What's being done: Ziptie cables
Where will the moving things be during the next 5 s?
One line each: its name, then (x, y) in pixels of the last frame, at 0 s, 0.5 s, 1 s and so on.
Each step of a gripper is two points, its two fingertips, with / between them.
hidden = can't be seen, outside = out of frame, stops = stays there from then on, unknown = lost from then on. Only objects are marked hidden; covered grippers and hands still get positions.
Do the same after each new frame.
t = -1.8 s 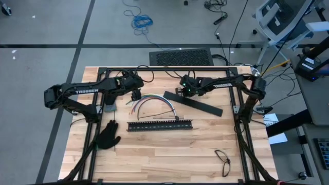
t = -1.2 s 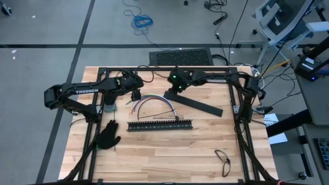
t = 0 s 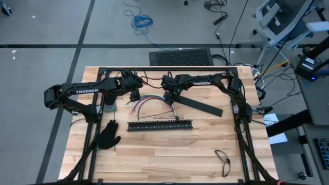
black flat duct cover: (193, 104) (193, 104) (194, 104) (194, 104) (196, 104) (198, 105) (200, 105) stops
robot's left gripper: (134, 77)/(139, 89) (133, 78)/(137, 90) (133, 78)/(137, 90) (123, 71)/(130, 83) (107, 64)/(118, 75) (107, 64)/(117, 75) (106, 65)/(117, 76) (127, 95)/(129, 108) (128, 96)/(131, 108) (129, 98)/(133, 109) (135, 108)/(136, 121)
robot's right gripper: (169, 100)/(175, 92) (171, 101)/(176, 94) (173, 101)/(176, 96) (172, 100)/(175, 95) (173, 100)/(175, 95) (173, 98)/(176, 93) (178, 102)/(180, 96) stops

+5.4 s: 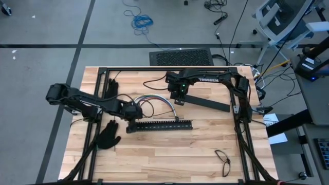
black slotted cable duct: (160, 125) (159, 125) (157, 120) (153, 117) (154, 120) (154, 122) (151, 122) (145, 117) (155, 122) (150, 120) (149, 121)
multicolored wire bundle: (153, 102) (153, 102) (151, 99) (150, 95) stops
black zip tie: (157, 115) (157, 115) (156, 111) (156, 105) stops
robot's left gripper: (137, 114)/(137, 127) (134, 116)/(135, 127) (132, 118)/(132, 119) (128, 120)/(128, 120) (128, 123)/(128, 123) (129, 120)/(129, 120) (126, 120)/(126, 121) (119, 116)/(119, 116) (130, 114)/(130, 114) (125, 111)/(125, 111) (126, 113)/(125, 115)

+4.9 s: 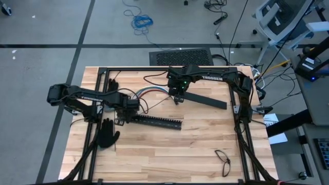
black flat duct cover: (197, 99) (198, 98) (205, 95) (207, 93) (207, 91) (207, 92) (204, 96) (201, 107) (209, 102) (214, 99) (214, 99)
robot's left gripper: (125, 112)/(125, 114) (128, 107)/(126, 112) (148, 108)/(146, 114) (158, 101)/(156, 108) (159, 106)/(156, 113) (163, 111)/(157, 121) (161, 111)/(157, 122) (147, 112)/(143, 123) (151, 108)/(147, 119) (151, 104)/(148, 115) (146, 102)/(149, 113)
robot's right gripper: (177, 96)/(179, 90) (180, 96)/(181, 90) (186, 91)/(187, 85) (189, 87)/(191, 81) (188, 86)/(190, 80) (188, 85)/(190, 79) (188, 90)/(190, 84) (182, 99)/(183, 93) (187, 112)/(188, 109) (184, 108)/(185, 107) (195, 109)/(197, 108)

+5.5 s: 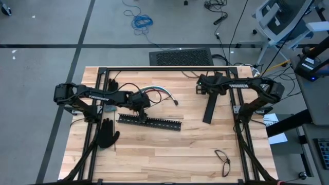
black flat duct cover: (214, 99) (214, 99) (212, 98) (205, 105) (200, 112) (198, 119) (190, 121) (183, 120) (183, 119) (184, 118) (184, 116)
robot's left gripper: (146, 104)/(147, 115) (144, 105)/(146, 115) (144, 104)/(147, 115) (145, 105)/(147, 115) (146, 98)/(149, 108) (153, 86)/(153, 99) (160, 94)/(157, 106) (162, 93)/(160, 106) (163, 98)/(160, 109) (164, 104)/(162, 110) (163, 107)/(163, 107)
robot's right gripper: (205, 91)/(211, 91) (211, 86)/(217, 87) (213, 87)/(216, 88) (200, 99)/(200, 99) (191, 102)/(191, 102) (188, 109)/(188, 109) (181, 113)/(181, 113) (173, 116)/(173, 116) (173, 115)/(173, 115) stops

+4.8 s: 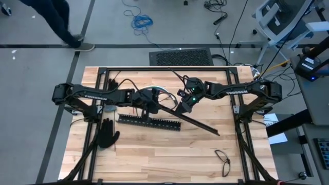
black flat duct cover: (184, 117) (184, 114) (172, 117) (170, 94) (171, 87) (174, 85) (174, 88) (173, 89) (172, 88) (181, 101) (186, 108)
robot's left gripper: (164, 107)/(164, 107) (163, 106)/(163, 106) (152, 112)/(152, 112) (151, 93)/(151, 93) (154, 95)/(154, 95) (156, 91)/(156, 91) (155, 95)/(155, 95) (154, 92)/(154, 92) (154, 89)/(155, 89) (154, 82)/(156, 87) (148, 87)/(149, 93)
robot's right gripper: (174, 115)/(174, 115) (169, 110)/(170, 108) (169, 90)/(170, 84) (184, 90)/(185, 81) (183, 92)/(185, 81) (181, 90)/(184, 79) (179, 91)/(181, 80) (179, 91)/(180, 84) (178, 91)/(180, 84) (178, 91)/(179, 87) (190, 98)/(191, 93)

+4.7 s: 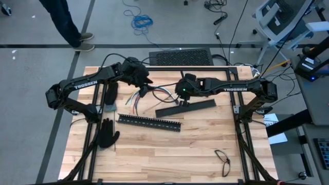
black zip tie: (156, 105) (156, 106) (156, 106) (156, 106) (162, 101) stops
robot's left gripper: (153, 83)/(154, 88) (146, 89)/(147, 96) (152, 87)/(153, 94) (155, 96)/(156, 102) (155, 98)/(157, 104) (153, 87)/(155, 94) (152, 83)/(153, 90) (154, 94)/(155, 100) (149, 101)/(149, 107) (153, 106)/(154, 112) (157, 108)/(157, 110)
robot's right gripper: (179, 92)/(180, 89) (198, 105)/(199, 101) (195, 103)/(196, 99) (196, 104)/(197, 100) (195, 104)/(195, 104) (201, 109)/(201, 109) (194, 97)/(194, 97) (193, 97)/(193, 97) (198, 105)/(198, 105) stops

